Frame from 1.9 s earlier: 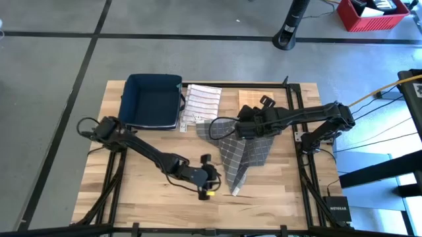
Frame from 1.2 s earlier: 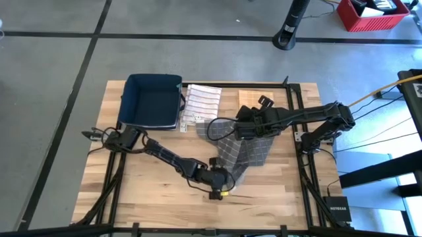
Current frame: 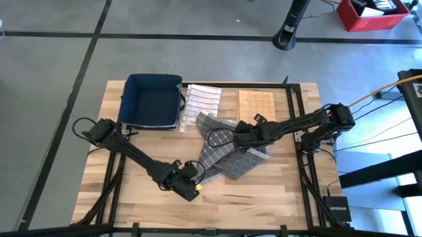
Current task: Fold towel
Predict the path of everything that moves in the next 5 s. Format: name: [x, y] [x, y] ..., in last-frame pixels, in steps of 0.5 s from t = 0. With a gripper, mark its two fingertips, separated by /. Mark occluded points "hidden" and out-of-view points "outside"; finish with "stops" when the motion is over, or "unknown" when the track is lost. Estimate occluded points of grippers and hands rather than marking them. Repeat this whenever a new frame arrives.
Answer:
grey checked towel: [229, 147] [229, 147] [224, 148] [215, 145] [208, 126] [212, 112] [213, 91] [214, 73] [218, 66] [224, 71] [224, 87]
robot's left gripper: [193, 178]/[195, 183] [193, 178]/[196, 182] [194, 178]/[194, 178] [177, 143]/[177, 143] [162, 101]/[162, 101] [150, 73]/[151, 73] [134, 40]/[134, 40] [131, 20]/[132, 20] outside [135, 8]/[135, 8] [155, 40]/[155, 40]
robot's right gripper: [245, 130]/[245, 130] [244, 129]/[244, 129] [244, 129]/[244, 129] [248, 116]/[248, 116] [264, 80]/[264, 80] [272, 71]/[272, 71] [293, 41]/[293, 41] [300, 33]/[300, 33] [316, 15]/[316, 14] [316, 23]/[317, 23] [304, 38]/[304, 38]

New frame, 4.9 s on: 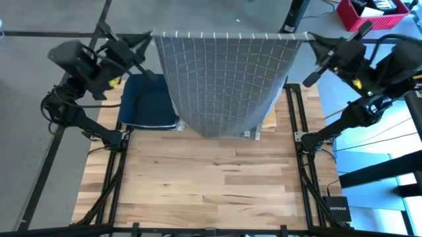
grey checked towel: [225, 80] [219, 115] [204, 141] [214, 134] [211, 129] [213, 124] [216, 129] [217, 134] [218, 137] stops
robot's left gripper: [150, 28]/[150, 28] [159, 95]/[159, 95] [117, 117]/[117, 117] [121, 75]/[121, 76] [133, 63]/[133, 63] [147, 76]/[147, 76] [163, 83]/[163, 83] [177, 88]/[177, 88] [185, 102]/[185, 102] [179, 108]/[181, 114] [182, 144]/[182, 150]
robot's right gripper: [310, 31]/[310, 31] [287, 80]/[287, 80] [304, 118]/[304, 118] [323, 74]/[323, 74] [285, 60]/[285, 60] [279, 64]/[279, 64] [274, 76]/[274, 76] [266, 88]/[266, 88] [251, 102]/[251, 101] [248, 111]/[252, 105] [241, 141]/[242, 132]

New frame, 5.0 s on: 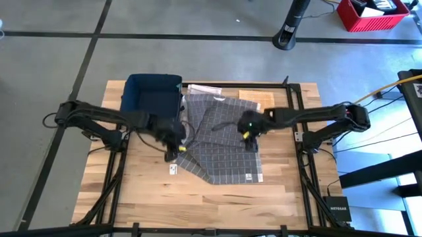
grey checked towel: [220, 139] [220, 140] [218, 147] [218, 147] [218, 147] [218, 147] [218, 147] [217, 149] [211, 155] [207, 162] [208, 164]
robot's left gripper: [182, 144]/[182, 150] [186, 165]/[189, 169] [179, 197]/[182, 202] [186, 193]/[189, 196] [193, 177]/[197, 177] [198, 171]/[202, 170] [200, 170]/[203, 170] [196, 192]/[200, 194] [166, 204]/[169, 209] [166, 193]/[168, 199] [186, 180]/[188, 186]
robot's right gripper: [241, 141]/[242, 132] [239, 149]/[239, 141] [246, 132]/[249, 124] [245, 133]/[248, 126] [245, 133]/[248, 126] [245, 133]/[248, 126] [245, 133]/[248, 126] [245, 133]/[248, 126] [245, 134]/[247, 126] [236, 130]/[238, 123] [236, 139]/[238, 131]

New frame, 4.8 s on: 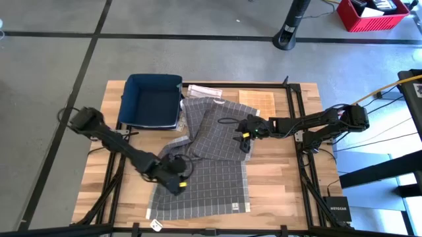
grey checked towel: [207, 162] [208, 167] [209, 170] [209, 170] [209, 170] [209, 170] [209, 170] [209, 170] [209, 170] [208, 174] [208, 175]
robot's left gripper: [184, 173]/[186, 179] [187, 195]/[187, 201] [186, 195]/[187, 200] [198, 124]/[200, 129] [190, 94]/[192, 99] [186, 100]/[187, 105] [189, 95]/[190, 98] [189, 103]/[190, 105] [191, 103]/[191, 103] [195, 119]/[195, 119] [193, 118]/[193, 118]
robot's right gripper: [233, 138]/[235, 130] [242, 123]/[244, 116] [239, 123]/[241, 114] [249, 142]/[251, 133] [247, 140]/[248, 132] [247, 140]/[249, 132] [247, 140]/[249, 131] [247, 140]/[249, 131] [248, 120]/[251, 112] [250, 111]/[251, 103] [255, 116]/[256, 108]

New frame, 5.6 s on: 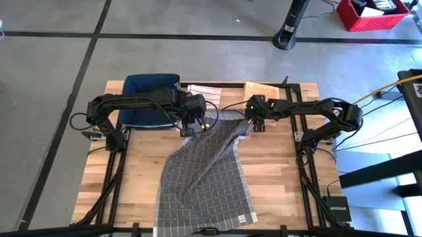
grey checked towel: [208, 175] [208, 175] [215, 152] [218, 139] [219, 144] [218, 157] [218, 162] [219, 165] [218, 166] stops
robot's left gripper: [193, 118]/[193, 118] [193, 118]/[193, 118] [192, 79]/[192, 79] [183, 61]/[183, 61] [182, 87]/[182, 87] [178, 130]/[178, 130] [178, 127]/[178, 127] [176, 174]/[176, 174] [172, 187]/[172, 187] [168, 196]/[168, 198] [185, 180]/[187, 186]
robot's right gripper: [253, 118]/[253, 110] [254, 109]/[254, 108] [259, 74]/[259, 74] [267, 68]/[267, 68] [267, 88]/[267, 88] [267, 126]/[267, 126] [265, 156]/[265, 156] [265, 183]/[265, 183] [259, 197]/[259, 196] [258, 206]/[258, 203] [241, 196]/[242, 186]

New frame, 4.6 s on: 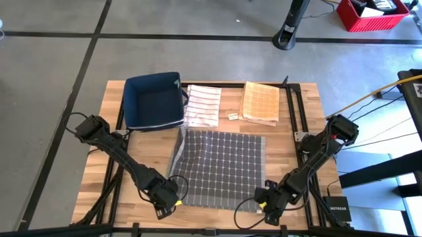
grey checked towel: [217, 169] [217, 169] [222, 182] [220, 183] [218, 183] [216, 183] [214, 182] [212, 182] [211, 181] [209, 181] [208, 182]
robot's left gripper: [162, 201]/[164, 205] [186, 174]/[189, 180] [187, 192]/[189, 198] [190, 154]/[191, 160] [155, 149]/[157, 154] [174, 162]/[176, 168] [180, 201]/[181, 207] [172, 201]/[173, 207] [170, 203]/[172, 209] [176, 215]/[176, 221] [180, 230]/outside
robot's right gripper: [261, 210]/[261, 205] [237, 185]/[239, 176] [251, 191]/[250, 183] [246, 192]/[246, 185] [249, 188]/[249, 180] [246, 188]/[247, 181] [244, 191]/[244, 183] [241, 161]/[242, 155] [244, 149]/[246, 143] [247, 179]/[247, 172] [247, 196]/[247, 188]

